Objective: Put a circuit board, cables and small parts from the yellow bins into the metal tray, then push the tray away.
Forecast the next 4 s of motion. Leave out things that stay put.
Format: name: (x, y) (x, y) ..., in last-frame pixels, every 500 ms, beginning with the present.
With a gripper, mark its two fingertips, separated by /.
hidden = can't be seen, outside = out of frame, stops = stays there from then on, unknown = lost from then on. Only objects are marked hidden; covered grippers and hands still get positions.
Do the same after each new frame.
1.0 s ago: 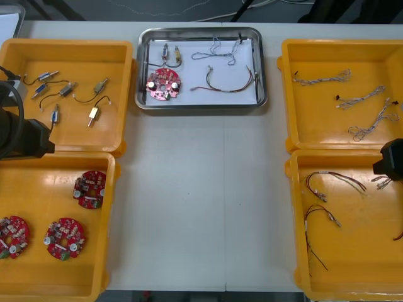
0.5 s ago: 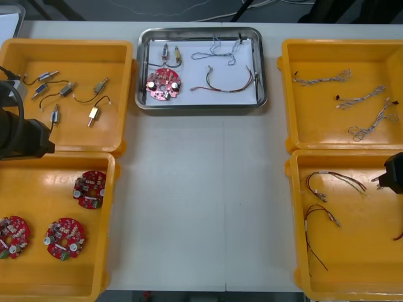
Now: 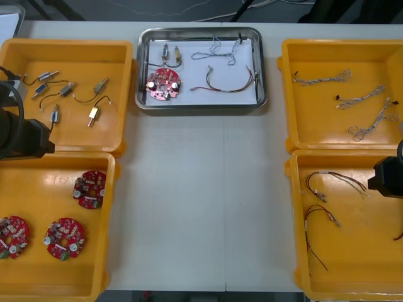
robot's right gripper: (370, 186)/(396, 189) (367, 182)/(393, 186) (366, 178)/(391, 181) stops

